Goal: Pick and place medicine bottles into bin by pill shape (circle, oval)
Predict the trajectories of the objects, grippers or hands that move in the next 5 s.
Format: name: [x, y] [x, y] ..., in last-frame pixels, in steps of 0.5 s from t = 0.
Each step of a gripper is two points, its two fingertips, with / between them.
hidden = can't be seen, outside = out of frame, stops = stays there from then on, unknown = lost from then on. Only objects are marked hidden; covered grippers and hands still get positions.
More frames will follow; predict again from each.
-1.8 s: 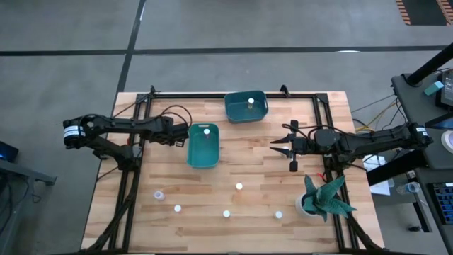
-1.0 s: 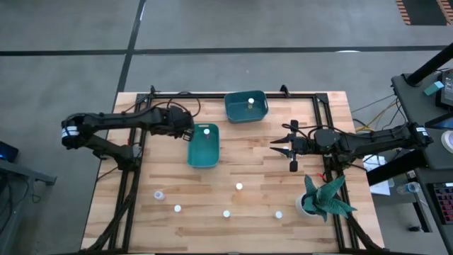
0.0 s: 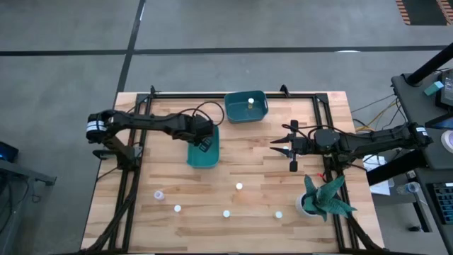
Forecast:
robot's left gripper: [194, 134]/[198, 136] [197, 131]/[201, 133] [197, 131]/[201, 133] [198, 133]/[201, 135] [197, 133]/[202, 136] [196, 133]/[201, 136] [194, 131]/[199, 135] [195, 125]/[200, 128] [211, 138]/[214, 144] [214, 154]/[215, 161] [214, 158]/[215, 166]
robot's right gripper: [270, 147]/[270, 143] [270, 147]/[270, 143] [270, 147]/[270, 143] [270, 147]/[270, 143] [270, 147]/[270, 143] [270, 147]/[270, 143] [270, 147]/[270, 143] [270, 147]/[270, 143] [269, 149]/[269, 145] [260, 166]/[260, 162] [248, 180]/[248, 176]

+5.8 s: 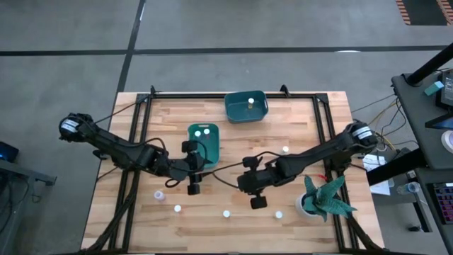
white-capped bottle of orange pills: [239, 187] hidden hidden hidden hidden hidden [239, 163] [239, 139] [239, 115] hidden hidden
robot's left gripper: [212, 164]/[213, 172] [212, 162]/[213, 170] [212, 162]/[212, 169] [212, 161]/[213, 169] [211, 161]/[212, 169] [210, 158]/[210, 166] [204, 151]/[205, 159] [200, 132]/[203, 139] [198, 121]/[201, 128] stops
robot's right gripper: [242, 189]/[241, 185] [241, 190]/[240, 181] [239, 194]/[238, 182] [238, 192]/[237, 184] [238, 190]/[237, 185] [239, 184]/[238, 179] [240, 162]/[240, 157] [240, 127]/[242, 123] [242, 106]/[244, 102] [237, 101]/[238, 96] [233, 101]/[234, 97]

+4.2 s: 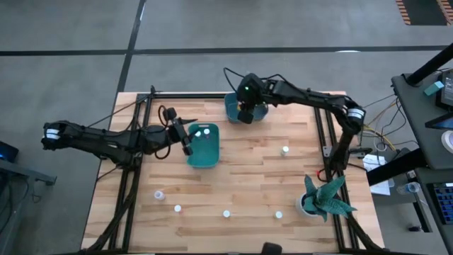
robot's left gripper: [198, 120]/[201, 127] [198, 120]/[201, 127] [197, 121]/[200, 128] [197, 120]/[200, 126] [197, 120]/[200, 126] [197, 120]/[200, 126] [197, 120]/[200, 126] [197, 119]/[200, 126] [197, 117]/[201, 124] [202, 129]/[204, 136] [210, 148]/[211, 155]
robot's right gripper: [240, 104]/[241, 99] [234, 100]/[235, 96] [234, 101]/[235, 97] [233, 101]/[234, 97] [233, 102]/[234, 98] [232, 103]/[234, 98] [232, 102]/[234, 98] [234, 99]/[237, 94] [238, 118]/[239, 114] [247, 152]/[247, 151] [250, 163]/[250, 162]

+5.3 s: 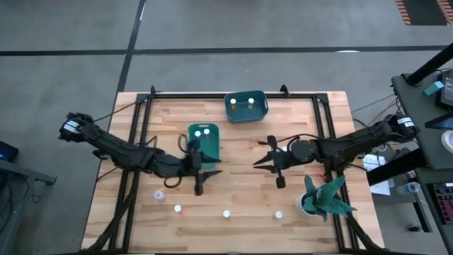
robot's left gripper: [221, 161]/[222, 170] [234, 174]/[235, 183] [231, 187]/[233, 195] [228, 208]/[229, 214] [226, 205]/[227, 211] [226, 211]/[226, 224] [226, 208]/[226, 222] [227, 210]/[227, 224] [227, 212]/[227, 219] [225, 209]/[226, 215] [220, 178]/[221, 184]
robot's right gripper: [253, 167]/[253, 166] [264, 163]/[264, 162] [276, 158]/[276, 158] stops

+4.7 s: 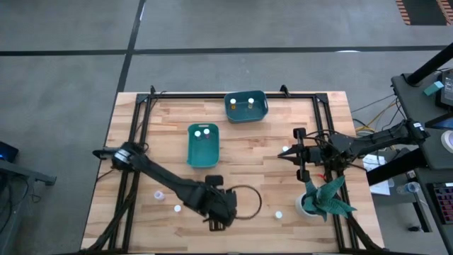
robot's left gripper: [224, 201]/[225, 206] [218, 164]/[219, 169] [206, 143]/[207, 147] [199, 139]/[200, 143] [198, 140]/[200, 143] [196, 141]/[198, 145] [197, 140]/[199, 144] [197, 139]/[200, 145] [196, 138]/[199, 144] [200, 138]/[203, 145] [217, 153]/[217, 162]
robot's right gripper: [278, 156]/[278, 156] [278, 155]/[278, 155] [277, 153]/[277, 153] [277, 153]/[277, 153] [277, 153]/[277, 153] [277, 152]/[277, 152] [277, 152]/[277, 152] [277, 152]/[277, 152] [277, 152]/[277, 152] [277, 149]/[277, 149] [276, 147]/[276, 147]

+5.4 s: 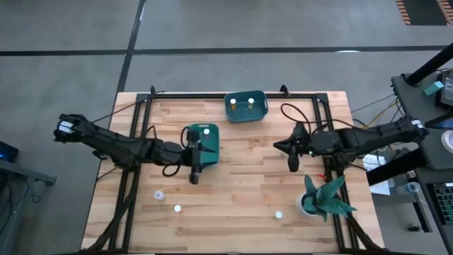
white-capped bottle of green pills: hidden hidden hidden hidden [284, 151] [284, 151] [284, 150] [280, 146] [268, 135] [255, 120] [254, 106]
robot's left gripper: [217, 153]/[217, 161] [211, 142]/[212, 150] [205, 137]/[207, 145] [197, 128]/[199, 136] stops
robot's right gripper: [274, 145]/[274, 145] [289, 145]/[289, 145] [289, 144]/[289, 144] [285, 144]/[288, 143] [283, 149]/[292, 146] [279, 150]/[287, 147] [280, 151]/[285, 148] [278, 149]/[282, 147] [263, 138]/[267, 136] [251, 120]/[254, 117] [252, 106]/[256, 103]

